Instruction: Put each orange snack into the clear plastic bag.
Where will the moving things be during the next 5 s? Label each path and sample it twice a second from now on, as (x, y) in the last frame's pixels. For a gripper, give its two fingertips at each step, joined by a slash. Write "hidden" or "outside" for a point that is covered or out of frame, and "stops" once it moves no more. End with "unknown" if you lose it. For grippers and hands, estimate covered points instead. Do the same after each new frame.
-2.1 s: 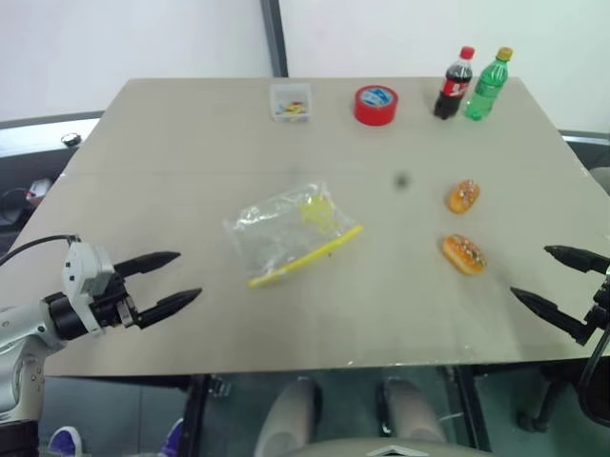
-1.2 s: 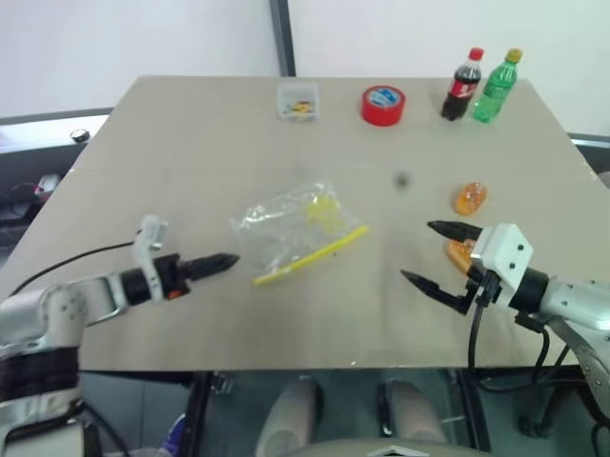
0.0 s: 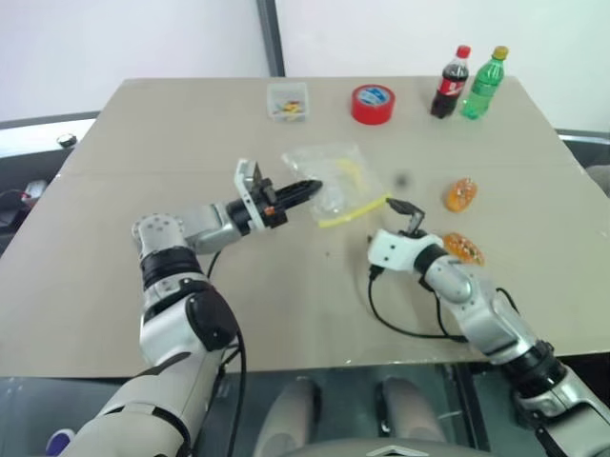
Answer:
clear plastic bag with yellow zipper: (336, 183) (343, 170) (347, 162) (345, 177) (335, 184) (342, 187) (349, 190) (355, 189) (351, 181) (358, 163) (358, 156)
left gripper: (319, 187)/(322, 183) (305, 187)/(308, 186) (296, 187)/(304, 196) (324, 177)/(351, 219) (335, 177)/(361, 219) (343, 186)/(360, 215) (351, 195)/(359, 211) (357, 203)/(358, 208) (348, 188)/(356, 208) (324, 175)/(340, 206) (317, 173)/(334, 204)
right gripper: (386, 199)/(368, 236) (389, 159)/(377, 179) (389, 136)/(386, 140) (380, 156)/(378, 160) (368, 163)/(365, 167) (375, 172)/(370, 178) (382, 182)/(375, 188) (387, 187)/(381, 194) (388, 178)/(386, 182) (400, 160)/(397, 164) (400, 154)/(398, 157)

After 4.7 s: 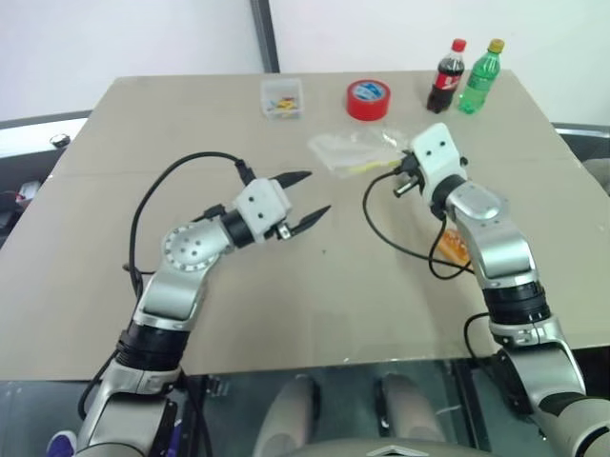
clear plastic bag with yellow zipper: (364, 152) (354, 159) (344, 166) (339, 171) (342, 176) (336, 184) (324, 189) (322, 190) (322, 200) (312, 208) (316, 199)
left gripper: (312, 172)/(331, 206) (321, 173)/(337, 203) (330, 175)/(343, 201) (334, 179)/(342, 195) (324, 182)/(327, 187) (313, 186)/(315, 191) (309, 197)/(312, 202) (310, 199)/(313, 204) (315, 217)/(317, 223) (310, 225)/(313, 229) (307, 216)/(310, 221)
right gripper: (407, 150)/(404, 154) (396, 156)/(393, 159) (385, 161)/(382, 165) (376, 169)/(372, 174) (384, 185)/(379, 190) (383, 191)/(379, 195) (350, 186)/(346, 190) (339, 189)/(336, 192) (346, 199)/(342, 205) (335, 210)/(332, 215) (389, 223)/(379, 233)

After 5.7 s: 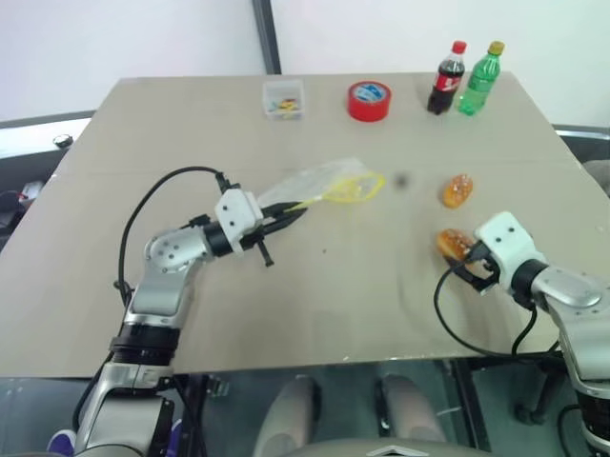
clear plastic bag with yellow zipper: (322, 188) (325, 188) (326, 195) (323, 212) (311, 219) (318, 208) (317, 207) (316, 206) (309, 206) (297, 215) (296, 215)
orange bread roll: (457, 250) (438, 222) (377, 204) (351, 203) (326, 214) (344, 210) (342, 212) (341, 212) (336, 210) (330, 208) (323, 209)
orange bread roll: (458, 190) (458, 190) (458, 190) (458, 190) (458, 190) (458, 190) (458, 188) (448, 180) (373, 223) (324, 218) (312, 218)
left gripper: (304, 203)/(307, 208) (306, 204)/(309, 210) (309, 212)/(312, 218) (319, 241)/(322, 248) (319, 243)/(322, 249) (309, 225)/(312, 230) (307, 221)/(311, 227) (304, 224)/(308, 230) (301, 222)/(305, 228) (302, 240)/(305, 246) (299, 232)/(302, 238)
right gripper: (465, 241)/(444, 257) (442, 216)/(427, 232) (383, 200)/(372, 215) (356, 197)/(348, 212) (333, 207)/(321, 228) (403, 202)/(382, 215) (461, 172)/(436, 178) (454, 176)/(438, 183) (377, 216)/(364, 231) (329, 209)/(320, 227) (335, 200)/(324, 236)

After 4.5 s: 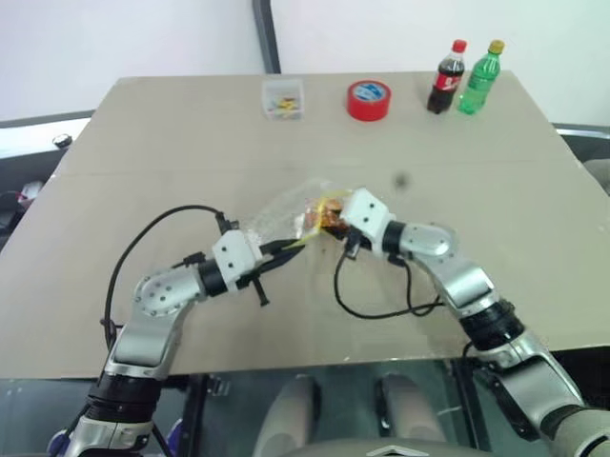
clear plastic bag with yellow zipper: (297, 215) (296, 215) (296, 210) (301, 205) (341, 179) (355, 186) (352, 221) stops
orange bread roll: (330, 208) (323, 209) (322, 209) (326, 204) (360, 185) (377, 191) (374, 218) hidden hidden hidden hidden
orange bread roll: (324, 218) (312, 218) (310, 220) (312, 216) (340, 194) (353, 195) (351, 217) stops
left gripper: (302, 240)/(305, 246) (299, 232)/(302, 238) (286, 218)/(290, 222) (286, 212)/(290, 216) (300, 169)/(305, 175) (313, 170)/(317, 176) (319, 218)/(321, 224) (320, 220)/(322, 226) stops
right gripper: (329, 209)/(320, 227) (335, 200)/(324, 236) (374, 196)/(363, 223) (358, 181)/(356, 186) (400, 137)/(399, 144) (401, 143)/(396, 159) (366, 191)/(356, 222) (334, 208)/(331, 222) (329, 213)/(327, 223) stops

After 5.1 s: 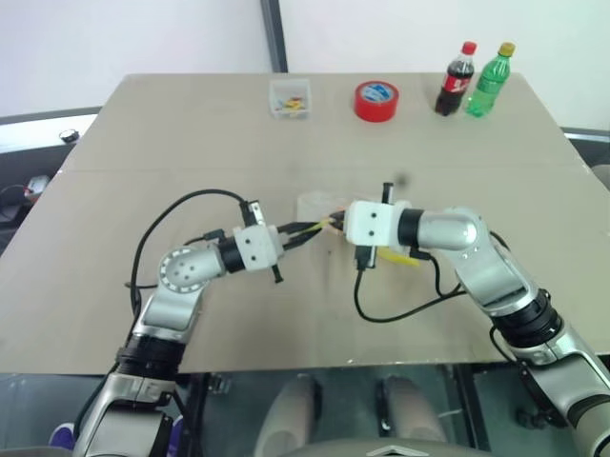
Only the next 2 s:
clear plastic bag with yellow zipper: (354, 222) (359, 213) (365, 201) (370, 185) (370, 228)
orange bread roll: hidden hidden (376, 206) (383, 191) (385, 214)
orange bread roll: (349, 220) (350, 213) (351, 205) (357, 189) (360, 212)
left gripper: (320, 223)/(322, 228) (321, 202)/(323, 208) (321, 178)/(324, 184) (322, 155)/(325, 161) (284, 210)/(303, 242)
right gripper: (329, 215)/(329, 223) (372, 207)/(371, 214) (427, 197)/(424, 204) (442, 167)/(439, 174) (482, 227)/(456, 260)

